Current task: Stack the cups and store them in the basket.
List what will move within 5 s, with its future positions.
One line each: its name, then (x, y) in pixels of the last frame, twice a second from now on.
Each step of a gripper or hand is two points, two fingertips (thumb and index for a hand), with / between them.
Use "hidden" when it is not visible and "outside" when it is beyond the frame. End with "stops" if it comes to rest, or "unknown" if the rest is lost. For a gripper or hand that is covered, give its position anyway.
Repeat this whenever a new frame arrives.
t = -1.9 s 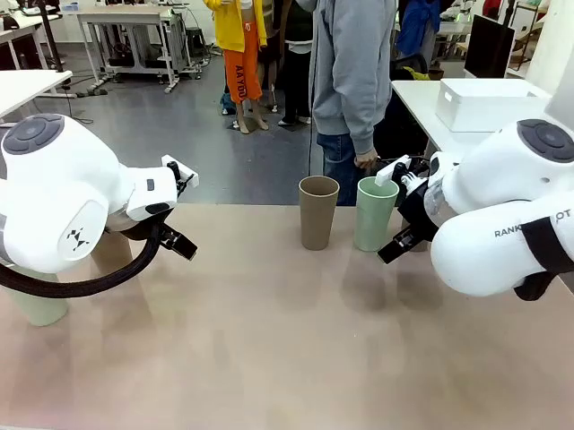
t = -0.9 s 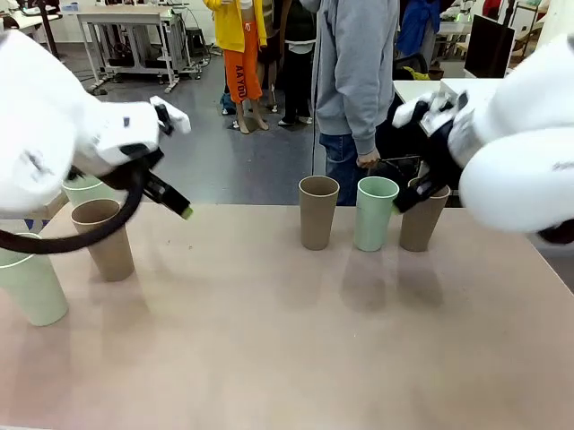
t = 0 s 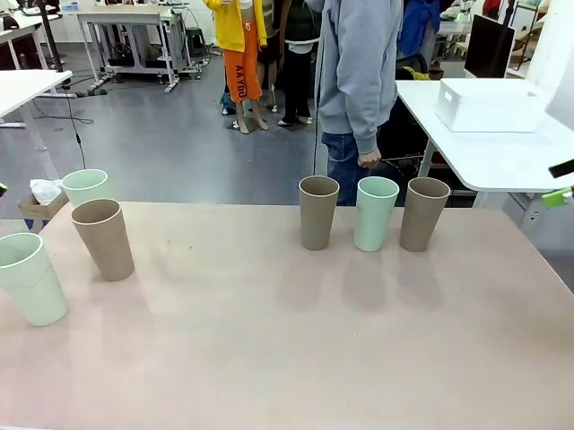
hand on the left: outside outside outside outside outside (340, 153)/(334, 155) (316, 164)/(309, 166) (261, 185)/(255, 187) (229, 197)/(222, 197) (222, 200)/(215, 200) (219, 204)/(213, 205)
hand on the right: (360, 164)/(365, 166) (361, 164)/(367, 166) (362, 163)/(368, 165) (362, 163)/(368, 165) (359, 161)/(364, 163) outside outside (341, 157)/(343, 159) (330, 170)/(334, 172) (322, 177)/(328, 179) (318, 176)/(323, 177)
robot's left gripper: outside/(4, 195) outside/(16, 203) stops
robot's right gripper: (550, 177)/(544, 203) (548, 197)/(548, 221) (547, 199)/(550, 222) stops

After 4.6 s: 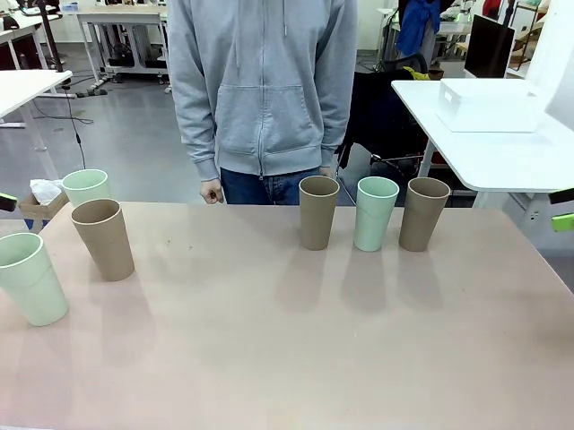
hand on the right: (321, 178)/(326, 180) (319, 176)/(323, 178) (321, 180)/(326, 183) (324, 187)/(329, 190) (328, 191)/(335, 192) stops
robot's left gripper: outside/(14, 205) outside/(14, 205) outside/(14, 205) outside/(9, 202) outside outside outside outside outside outside outside
robot's right gripper: (548, 201)/(552, 223) (549, 202)/(552, 224) (549, 202)/(552, 224) (546, 189)/(551, 210) (534, 167)/(546, 185) (509, 179)/(518, 198) (484, 198)/(494, 216) (491, 192)/(501, 210) (483, 197)/(493, 215) (460, 208)/(467, 224) (445, 213)/(453, 230)

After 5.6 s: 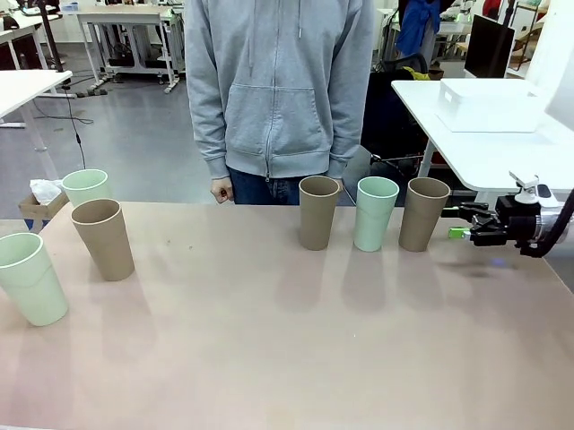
robot's left gripper: outside outside/(10, 255) outside/(16, 261) outside/(22, 263) (3, 291)/(31, 259) (7, 303)/(39, 270) (13, 307)/(47, 273) (23, 309)/(56, 276) (28, 312)/(61, 278) (32, 314)/(65, 281) (34, 312)/(67, 278)
robot's right gripper: (440, 215)/(448, 232) (434, 211)/(439, 227) (429, 210)/(433, 225) (426, 213)/(430, 228) (426, 213)/(430, 228) (426, 213)/(430, 228) (426, 214)/(429, 228) (418, 212)/(422, 225) (409, 212)/(414, 226) (402, 213)/(406, 227) (400, 214)/(405, 228)

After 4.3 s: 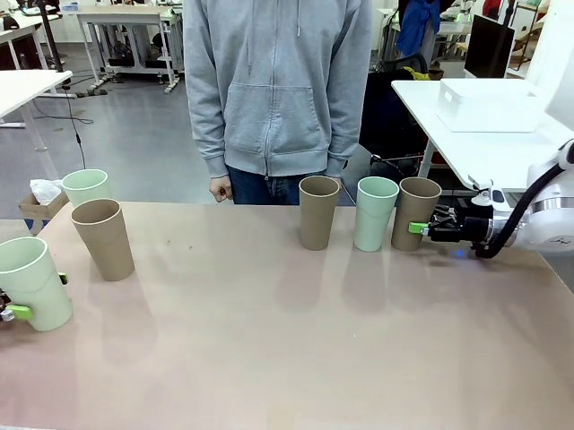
light green cup: (33, 284) (34, 284) (36, 283) (37, 282) (37, 279) (36, 275) (25, 243) (13, 213) (33, 208) (70, 211) (107, 214)
brown cup: (414, 214) (413, 214) (413, 214) (412, 215) (412, 215) (414, 214) (433, 197) (446, 195) (444, 204) (441, 210) (437, 216)
robot's left gripper: (31, 314)/(64, 280) (32, 314)/(66, 280) (35, 310)/(68, 276) (39, 306)/(66, 277) (39, 301)/(67, 271) (41, 302)/(69, 274) (27, 266)/(55, 238) (6, 236)/(37, 206) (53, 238)/(83, 202) (98, 238)/(124, 205) (119, 241)/(142, 208)
robot's right gripper: (404, 213)/(408, 226) (400, 214)/(405, 228) (400, 214)/(405, 228) (397, 216)/(400, 225) (399, 215)/(403, 226) (399, 215)/(403, 226) (419, 196)/(423, 209) (432, 191)/(435, 206) (420, 208)/(422, 225) (419, 209)/(422, 226) (418, 215)/(421, 233)

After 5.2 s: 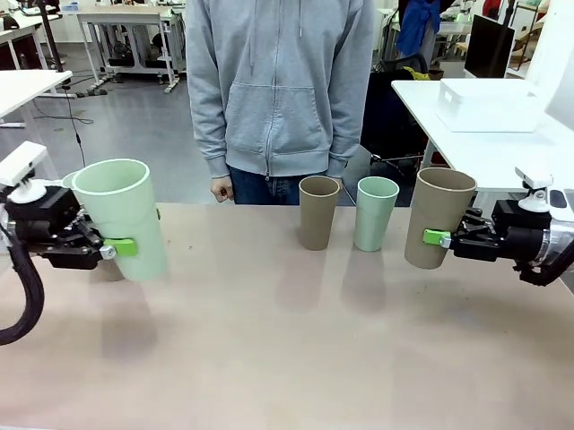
light green cup: (123, 219) (143, 227) (152, 231) stops
light green cup: (93, 205) (93, 205) (93, 205) (93, 205) (93, 205) (93, 205) (93, 205) (98, 139) (103, 72) (120, 116) (146, 193)
light green cup: (374, 213) (374, 213) (374, 213) (374, 213) (374, 213) (374, 213) (374, 213) (394, 133) (454, 89) (461, 136) (446, 198)
hand on the left: (232, 198)/(225, 197) (232, 198)/(225, 197) (232, 199)/(225, 197) (232, 199)/(225, 197) (194, 179)/(176, 182) (145, 154)/(115, 162) (116, 180)/(75, 193) (114, 111)/(73, 118) (134, 39)/(55, 38) (157, 77)/(86, 53) (177, 159)/(117, 160)
hand on the right: (330, 189)/(336, 190) (330, 189)/(336, 190) (330, 190)/(336, 191) (330, 191)/(337, 192) (346, 182)/(358, 185) (367, 170)/(384, 176) (370, 176)/(383, 197) (389, 90)/(409, 105) (428, 56)/(482, 35) (434, 108)/(491, 98) (424, 159)/(470, 173)
robot's left gripper: (135, 245)/(156, 212) (158, 255)/(179, 223) (166, 259)/(185, 227) stops

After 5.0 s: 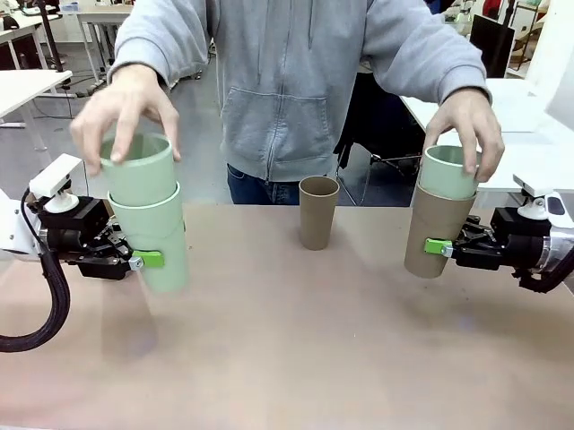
brown cup: (104, 239) (104, 239) (104, 239) (126, 157) (117, 16) (131, 112) (137, 161) (137, 168) stops
brown cup: (317, 212) (317, 212) (317, 212) (351, 103) (472, 87) (459, 143) (453, 170) stops
hand on the left: (177, 159)/(117, 160) (144, 101)/(110, 63) (126, 204)/(90, 215) (152, 131)/(91, 133) outside (177, 109)/(80, 52) (170, 102)/(83, 56) (171, 54)/(154, 59) (179, 143)/(171, 147) (234, 199)/(227, 198) (225, 203)/(218, 203)
hand on the right: (424, 159)/(470, 173) (334, 147)/(347, 159) (306, 185)/(303, 204) (354, 59)/(363, 64) (434, 68)/(500, 20) (426, 119)/(491, 93) (423, 115)/(497, 110) (426, 69)/(440, 79) (378, 168)/(386, 182) (331, 192)/(336, 192) (328, 189)/(334, 190)

